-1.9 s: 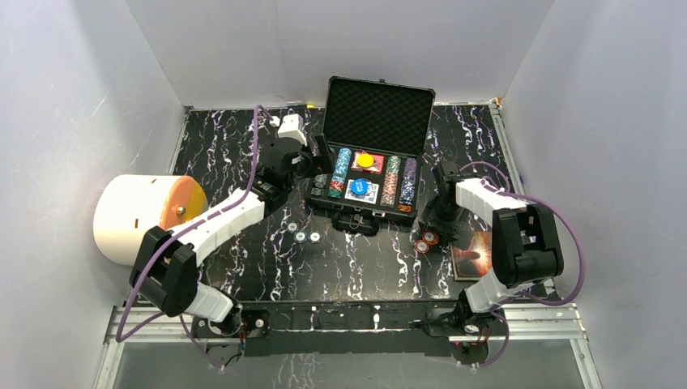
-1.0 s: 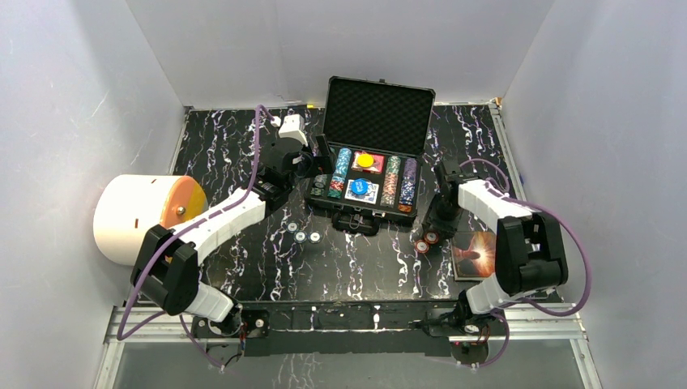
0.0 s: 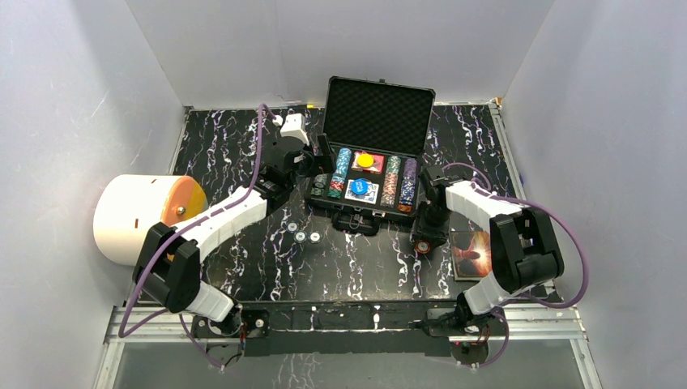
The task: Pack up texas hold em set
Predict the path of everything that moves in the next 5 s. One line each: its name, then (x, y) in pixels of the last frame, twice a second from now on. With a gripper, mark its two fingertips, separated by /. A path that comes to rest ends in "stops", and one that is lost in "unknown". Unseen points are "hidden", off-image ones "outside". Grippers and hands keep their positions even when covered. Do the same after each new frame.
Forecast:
orange poker chip: (423, 246) (423, 247) (423, 247) (421, 241) (414, 211) (412, 190) (411, 190) (410, 190) (409, 190) hidden (413, 212)
orange poker chip: (422, 247) (422, 247) (422, 247) (421, 242) (414, 212) (412, 191) (411, 191) (410, 191) (409, 191) hidden (413, 213)
left gripper: (328, 169)/(324, 139) (330, 169)/(324, 138) (332, 166)/(326, 135) (338, 174)/(332, 142) (364, 191)/(357, 162) (393, 201)/(380, 175) (398, 198)/(388, 178) (403, 195)/(397, 182) (407, 194)/(404, 187) (401, 208)/(399, 203) (408, 211)/(409, 206)
right gripper: (413, 241)/(438, 247) (413, 242)/(436, 249) (415, 243)/(433, 249) (415, 238)/(429, 242) (412, 206)/(420, 213) (411, 184)/(419, 193) (410, 181)/(419, 193) (410, 177)/(420, 193) (411, 174)/(423, 193) (433, 171)/(443, 190) (429, 178)/(438, 196)

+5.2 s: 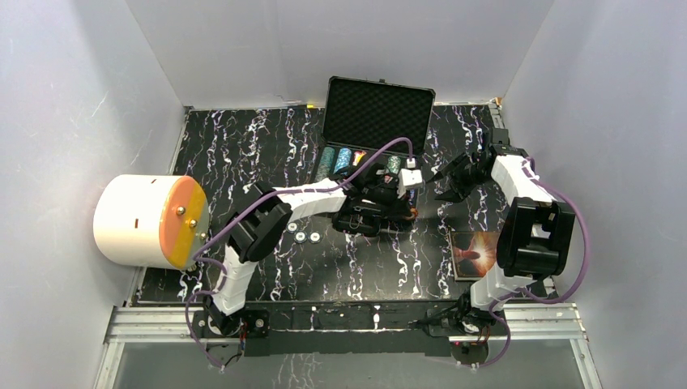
left gripper: (411, 215)/(412, 210) (413, 208)/(414, 202) (413, 203)/(414, 197) (409, 203)/(411, 197) (407, 204)/(409, 199) (407, 205)/(409, 200) (406, 205)/(408, 200) (406, 205)/(408, 200) (377, 184)/(383, 173) (307, 148)/(304, 118) (274, 148)/(264, 112)
right gripper: (428, 181)/(437, 198) (429, 181)/(436, 198) (429, 181)/(435, 199) (428, 182)/(435, 199) (427, 183)/(434, 199) (426, 184)/(434, 200) (427, 184)/(434, 200) (427, 184)/(434, 200) (416, 170)/(431, 186) (348, 188)/(363, 202) (304, 209)/(322, 222)

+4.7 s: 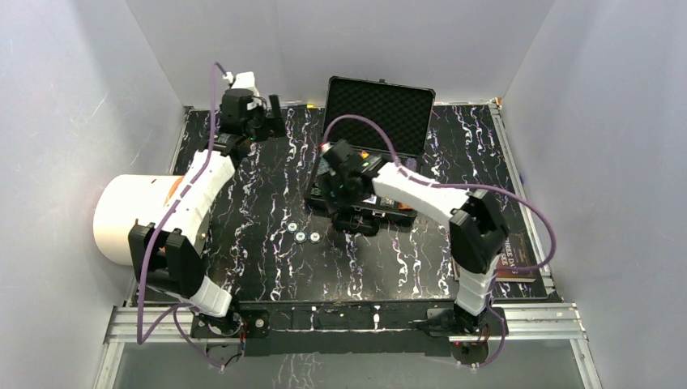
left gripper: (282, 135)/(275, 98) (270, 154)/(258, 120) (270, 156)/(259, 120) (270, 156)/(259, 120) (270, 156)/(259, 120) (270, 156)/(259, 120) (270, 153)/(258, 118) stops
right gripper: (322, 198)/(336, 211) (295, 216)/(315, 228) (299, 242)/(322, 237) (302, 240)/(323, 236) (304, 237)/(323, 234) (306, 236)/(321, 233) (304, 234)/(316, 230) (301, 227)/(312, 225) (294, 232)/(306, 228) (292, 237)/(306, 233) (291, 239)/(307, 235)

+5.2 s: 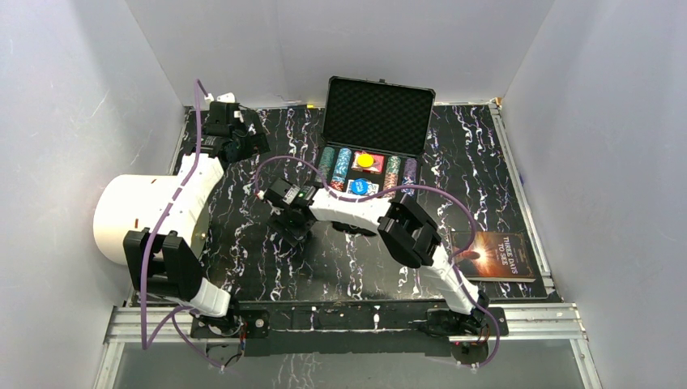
green and white poker chip: hidden hidden hidden (351, 156) (363, 146) (362, 147) (362, 150) (340, 165) hidden hidden hidden
green and white poker chip: hidden hidden hidden (351, 157) (363, 147) (362, 149) (362, 151) (340, 166) hidden hidden hidden
left gripper: (267, 149)/(255, 114) (267, 149)/(255, 114) (279, 157)/(277, 132) (301, 166)/(309, 152) (343, 171)/(351, 159) (349, 164)/(357, 149) (359, 154)/(357, 148) (339, 168)/(340, 163) (318, 188)/(321, 183) (315, 195)/(318, 190) (315, 192)/(318, 187)
right gripper: (291, 240)/(307, 235) (293, 239)/(306, 235) (318, 198)/(330, 197) (347, 154)/(356, 157) (359, 142)/(367, 148) (359, 143)/(366, 150) (359, 143)/(370, 153) (377, 137)/(402, 159) (392, 137)/(420, 160) stops

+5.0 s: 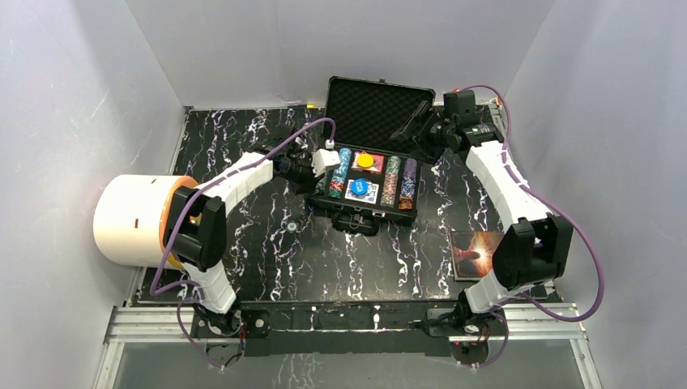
green and white poker chip: (292, 227) (292, 227) (292, 227) (292, 227) (292, 227) (292, 227) (292, 227) (292, 227) (292, 226) (293, 221) (300, 209)
left gripper: (315, 192)/(318, 187) (312, 190)/(318, 181) (302, 186)/(315, 169) (285, 200)/(305, 185) (275, 219)/(302, 210) (278, 229)/(306, 224) (282, 229)/(304, 224) (285, 228)/(301, 224) (286, 227)/(299, 224) (287, 223)/(300, 219) (295, 211)/(305, 206)
right gripper: (391, 138)/(419, 160) (391, 138)/(419, 160) (392, 139)/(419, 160) (393, 141)/(419, 161) (394, 143)/(419, 163) (394, 144)/(419, 164) (394, 146)/(419, 165) (394, 147)/(419, 165) (390, 149)/(412, 165) (373, 158)/(388, 175) (351, 173)/(356, 200)

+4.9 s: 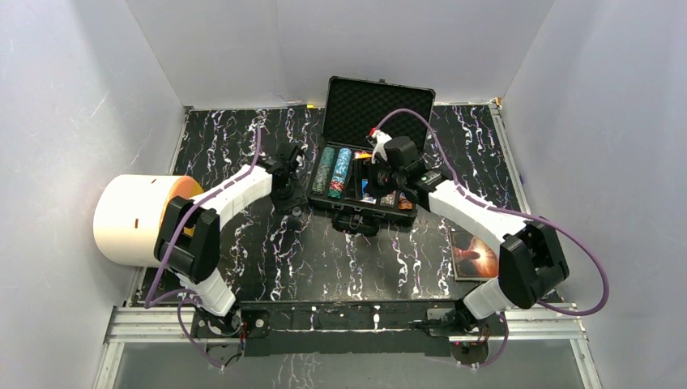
green and white poker chip: (296, 212) (311, 202) (318, 196) (321, 194) hidden hidden hidden (317, 192) stops
left gripper: (291, 213)/(302, 208) (306, 205)/(314, 197) (313, 200)/(320, 191) (315, 199)/(322, 190) (277, 189)/(296, 164) (261, 189)/(285, 160) (264, 188)/(285, 165) (272, 187)/(288, 171) (283, 189)/(297, 177) (296, 191)/(308, 182) (308, 191)/(318, 184)
right gripper: (355, 172)/(362, 199) (339, 176)/(340, 203) (333, 181)/(337, 202) (324, 192)/(327, 200) (324, 187)/(330, 192) (316, 191)/(323, 195) (313, 184)/(323, 192) (313, 170)/(326, 184) (341, 157)/(353, 171) (377, 145)/(389, 156) (411, 132)/(422, 141)

